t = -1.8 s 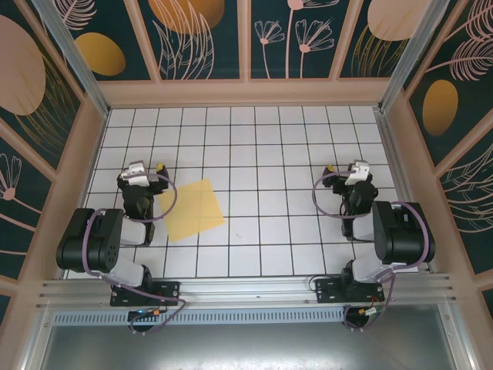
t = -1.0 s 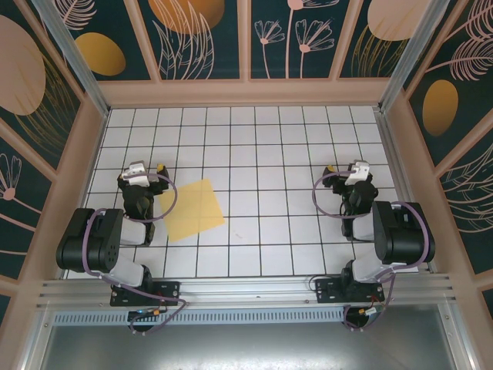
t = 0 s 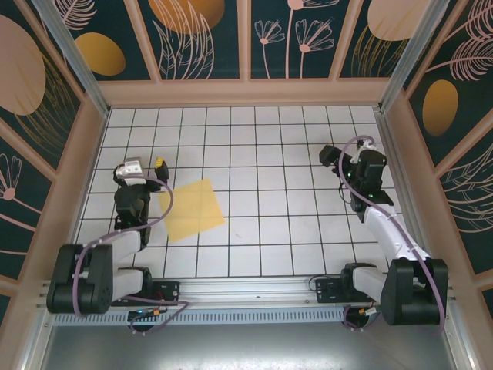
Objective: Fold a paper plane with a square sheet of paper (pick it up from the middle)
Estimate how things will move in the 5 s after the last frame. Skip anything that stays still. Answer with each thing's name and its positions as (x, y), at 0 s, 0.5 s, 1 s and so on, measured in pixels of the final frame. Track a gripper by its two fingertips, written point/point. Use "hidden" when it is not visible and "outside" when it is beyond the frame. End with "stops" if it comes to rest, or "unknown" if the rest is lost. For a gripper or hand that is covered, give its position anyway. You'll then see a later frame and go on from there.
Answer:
yellow square paper sheet: (191, 210) (191, 210) (191, 210) (191, 210) (191, 210) (218, 208) (246, 206) (257, 206) (258, 206) (261, 206) (264, 207)
robot's left gripper: (129, 162)/(158, 159) (120, 164)/(145, 153) (133, 180)/(150, 162) (140, 191)/(156, 172) (140, 195)/(155, 175) (149, 193)/(164, 176) (167, 197)/(181, 182) (164, 194)/(180, 180) (167, 192)/(182, 178) (183, 195)/(198, 182) (187, 195)/(203, 184)
robot's right gripper: (326, 148)/(346, 160) (272, 174)/(290, 182) (227, 180)/(245, 184) (201, 185)/(216, 188) (184, 193)/(199, 195) (213, 192)/(227, 194) (252, 189)/(267, 193) (236, 192)/(252, 194) (247, 194)/(262, 201) (249, 188)/(271, 194) (251, 196)/(272, 200)

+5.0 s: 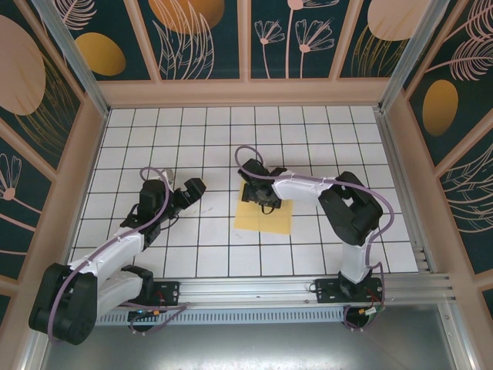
yellow square paper sheet: (264, 207) (264, 205) (263, 204) (263, 204) (263, 204) (263, 204) (263, 204) (263, 204) (259, 203) (255, 201) (246, 190)
robot's right gripper: (251, 196)/(272, 200) (249, 202)/(270, 198) (243, 182)/(270, 181) (252, 197)/(278, 197) (249, 201)/(274, 198) (248, 200)/(274, 197) (248, 203)/(273, 199) (249, 205)/(273, 201) (249, 204)/(273, 201) (253, 202)/(267, 200) (241, 181)/(250, 183)

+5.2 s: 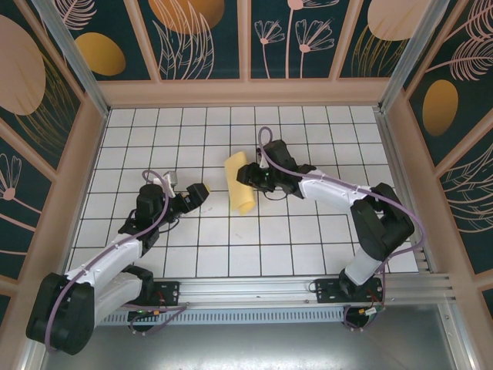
yellow square paper sheet: (240, 183) (246, 193) (252, 199) (251, 198) (248, 199) (245, 198) (243, 197) stops
robot's left gripper: (193, 196)/(208, 188) (196, 197)/(211, 189) (217, 196)/(228, 190) (236, 199)/(247, 193) (239, 199)/(246, 196) (239, 200)/(244, 198) (226, 193)/(235, 189) (218, 196)/(227, 192) (223, 198)/(230, 195) (225, 203)/(234, 199) (228, 204)/(234, 201)
robot's right gripper: (239, 178)/(247, 182) (249, 187)/(256, 195) (253, 195)/(265, 204) (255, 193)/(266, 201) (250, 196)/(260, 204) (245, 194)/(254, 202) (245, 190)/(252, 197) (240, 192)/(249, 199) stops

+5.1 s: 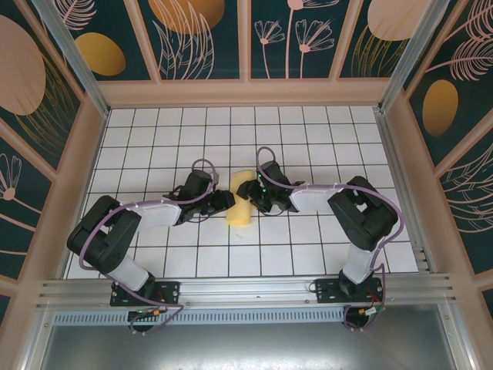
robot's left gripper: (228, 204)/(234, 201) (227, 204)/(235, 201) (230, 204)/(238, 201) (227, 204)/(236, 200) (232, 204)/(238, 199) (231, 206)/(238, 201) (233, 205)/(236, 203) (230, 205)/(231, 204) (229, 205)/(230, 204) (228, 205)/(232, 203) (209, 196)/(217, 192)
robot's right gripper: (240, 194)/(250, 202) (240, 194)/(251, 202) (240, 194)/(251, 202) (240, 194)/(251, 202) (240, 194)/(251, 202) (241, 194)/(250, 202) (241, 193)/(251, 201) (244, 185)/(258, 195) (247, 188)/(258, 194) (249, 194)/(258, 198) (246, 196)/(257, 200)

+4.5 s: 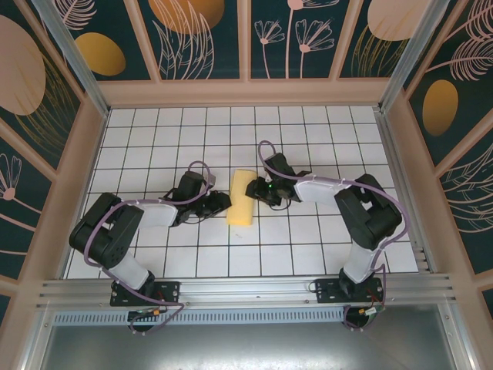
robot's left gripper: (228, 205)/(231, 203) (209, 196)/(218, 192) (204, 198)/(213, 193) (204, 199)/(213, 194) (204, 200)/(212, 195) (203, 200)/(212, 196) (204, 201)/(213, 196) (213, 199)/(218, 196) (231, 194)/(231, 194) (235, 194)/(235, 194) (233, 197)/(234, 197)

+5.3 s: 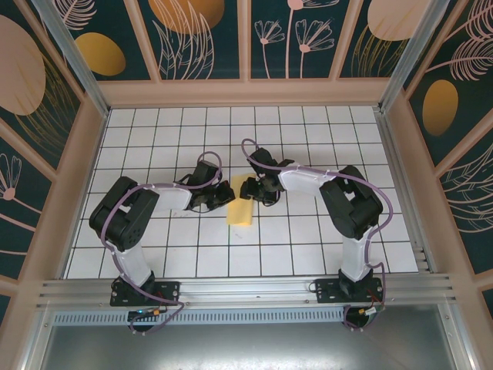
robot's right gripper: (245, 197)/(258, 200) (251, 184)/(251, 184) (244, 195)/(244, 195) (252, 207)/(252, 207) (248, 201)/(248, 202) (251, 214)/(252, 214) (247, 212)/(247, 212) (249, 216)/(249, 216) (248, 218)/(249, 219) (246, 219)/(247, 219) (248, 222)/(249, 222)

